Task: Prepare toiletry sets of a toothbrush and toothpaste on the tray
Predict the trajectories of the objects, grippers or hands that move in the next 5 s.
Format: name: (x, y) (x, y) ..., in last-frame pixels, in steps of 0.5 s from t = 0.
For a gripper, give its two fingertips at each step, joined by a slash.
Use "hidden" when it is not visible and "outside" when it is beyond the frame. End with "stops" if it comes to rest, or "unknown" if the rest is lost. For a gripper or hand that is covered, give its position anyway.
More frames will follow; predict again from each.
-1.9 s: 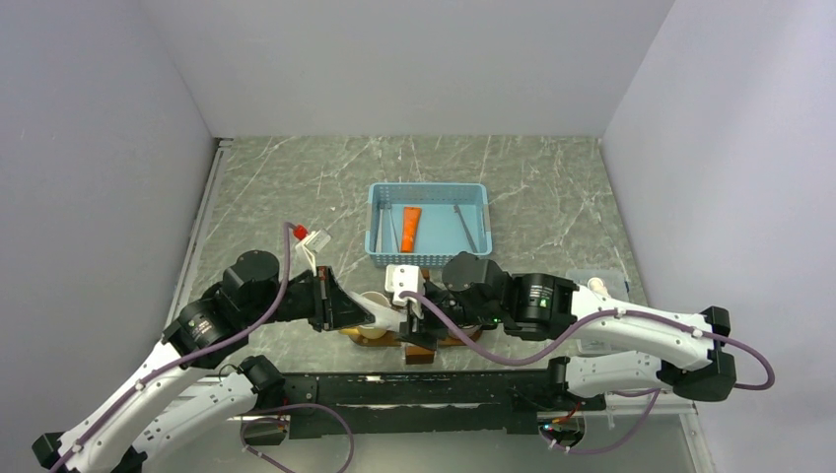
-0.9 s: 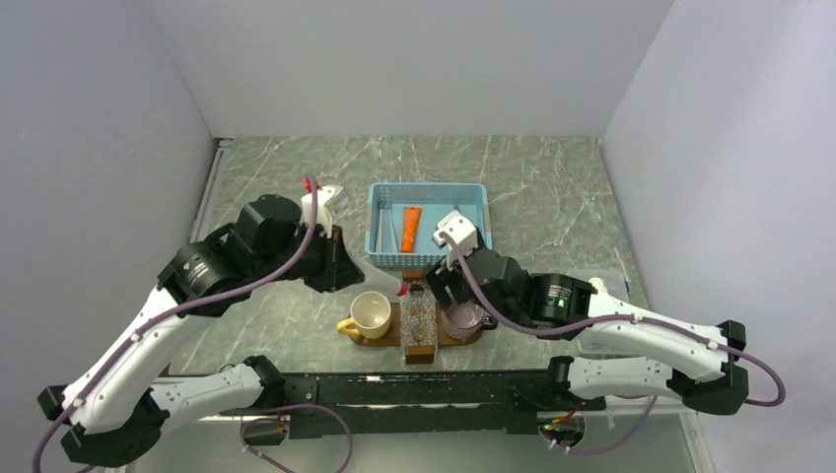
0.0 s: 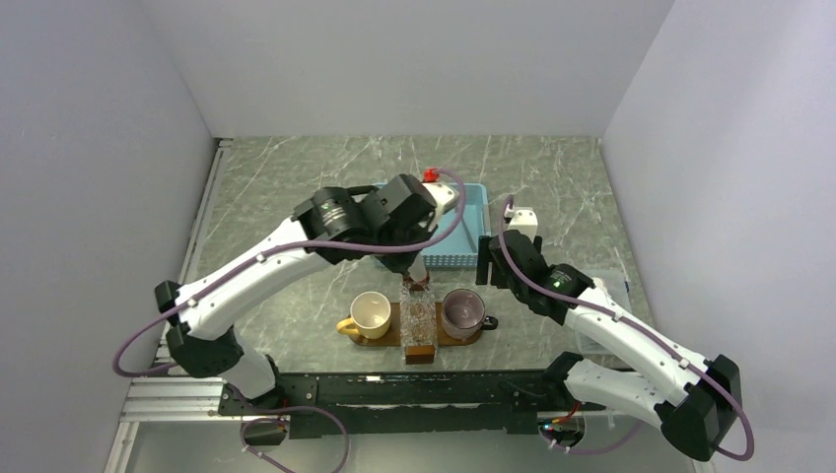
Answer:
robot's left gripper: (409, 261)/(409, 261) (409, 261)/(409, 261) (414, 272)/(414, 272) (420, 274)/(420, 274) (418, 278)/(418, 278) (417, 280)/(417, 280) (417, 281)/(417, 281) (417, 283)/(417, 283) (416, 285)/(416, 285) (415, 284)/(417, 286) (411, 281)/(419, 288)

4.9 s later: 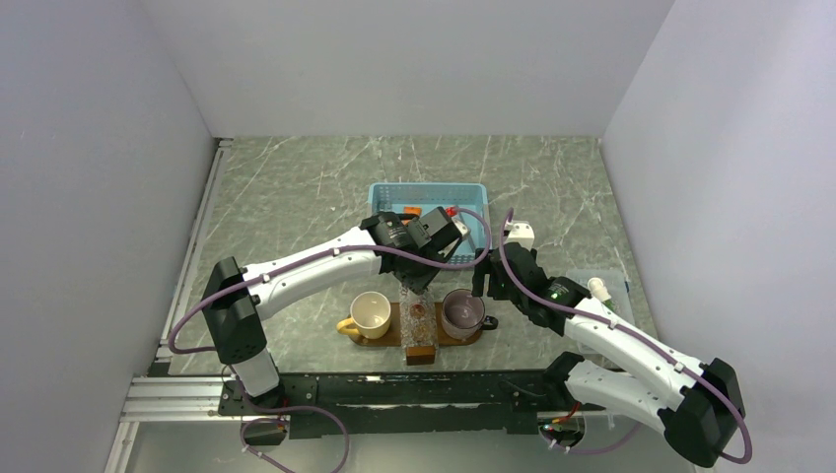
robot's left gripper: (411, 281)/(419, 288) (406, 261)/(425, 277) (377, 229)/(409, 251) (332, 237)/(372, 261) (307, 264)/(346, 286) stops
robot's right gripper: (475, 278)/(507, 278) (473, 273)/(505, 272) (462, 247)/(495, 246) (439, 219)/(472, 216) (431, 216)/(458, 212) (449, 212)/(466, 210) (454, 219)/(469, 217) (455, 224)/(467, 222) (456, 224)/(458, 224) (454, 222)/(454, 222) (452, 191)/(452, 191)

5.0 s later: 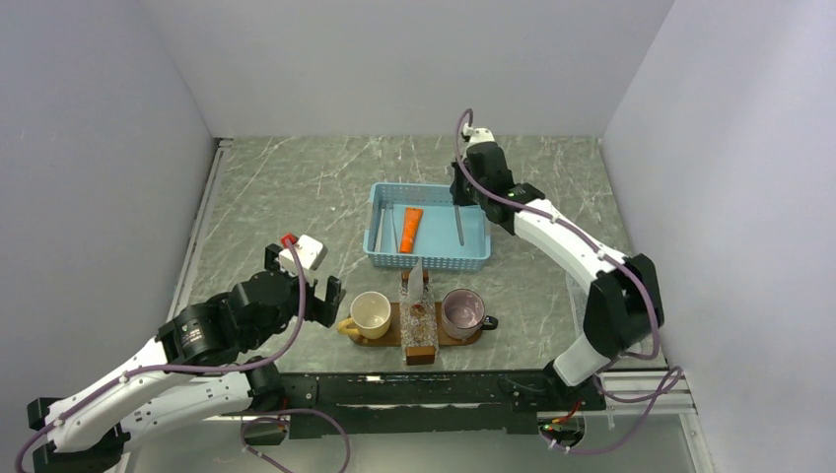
gray toothbrush: (458, 217) (449, 203) (434, 219) (415, 241) (400, 248) (397, 246) (387, 245) (378, 259) (375, 277) stops
robot's left gripper: (306, 269)/(344, 290) (331, 262)/(365, 287) (365, 258)/(392, 286) (396, 266)/(410, 297) (411, 285)/(413, 302) (409, 291)/(409, 292) (390, 288)/(390, 288) (362, 296)/(362, 296) (355, 307)/(355, 308) stops
robot's right gripper: (452, 190)/(453, 190) (446, 176)/(447, 176) (430, 197)/(431, 197) (409, 223)/(409, 222) (396, 228)/(396, 228) (396, 225)/(396, 224) (393, 238)/(402, 223) (406, 250)/(424, 233) (404, 245)/(426, 235) (393, 254)/(408, 248) (390, 256)/(401, 252)

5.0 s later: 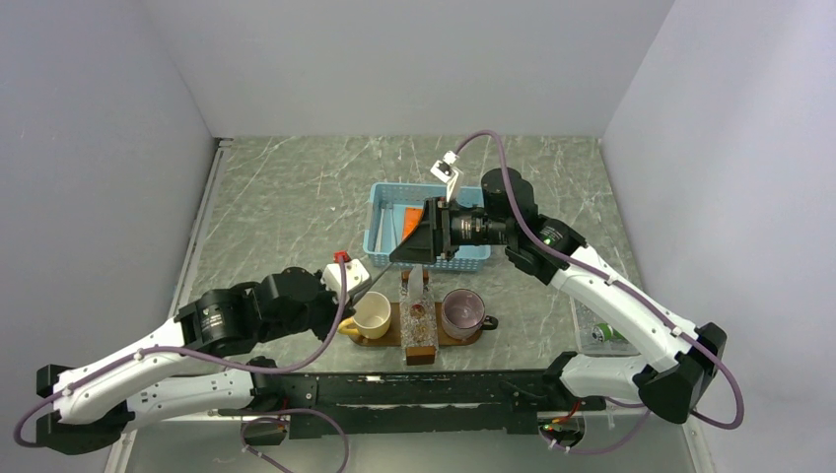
gray toothbrush: (376, 278) (376, 278) (376, 278) (383, 283) (404, 296) (414, 298) (419, 297) (424, 295) (414, 293) stops
robot's left gripper: (353, 309)/(353, 310) (353, 309)/(354, 310) (352, 309)/(352, 310) (341, 292)/(362, 322) (345, 286)/(369, 323) (337, 286)/(364, 319) (327, 284)/(358, 313) (311, 281)/(345, 306) (308, 283)/(343, 307) (306, 283)/(340, 307) (302, 284)/(337, 307)
robot's right gripper: (390, 256)/(400, 252) (392, 256)/(395, 255) (392, 256)/(393, 255) (395, 261)/(396, 260) (425, 264)/(427, 262) (453, 281)/(455, 279) (440, 291)/(442, 287) (428, 279)/(431, 276) (414, 281)/(417, 278) stops

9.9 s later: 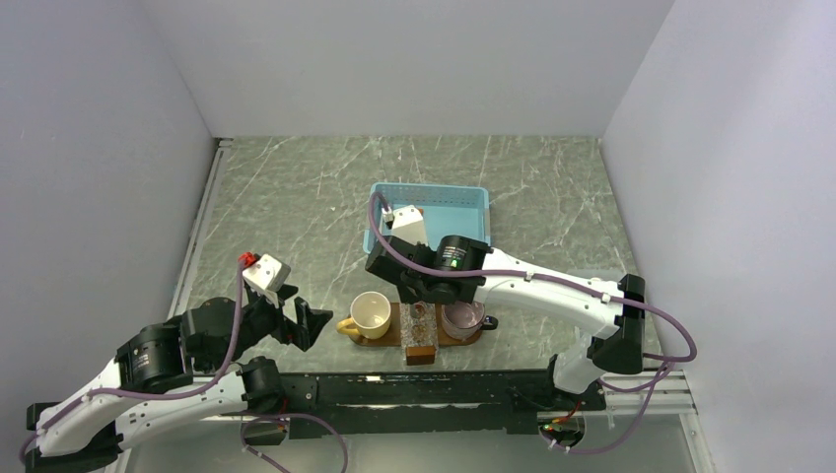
robot's right gripper: (408, 286)/(412, 285) (411, 287)/(415, 286) (411, 286)/(415, 285) (412, 287)/(416, 285) (409, 286)/(413, 285) (405, 285)/(411, 283) (401, 286)/(416, 280) (392, 274)/(415, 264) (408, 216)/(432, 209) (412, 199)/(433, 195) (397, 221)/(412, 218)

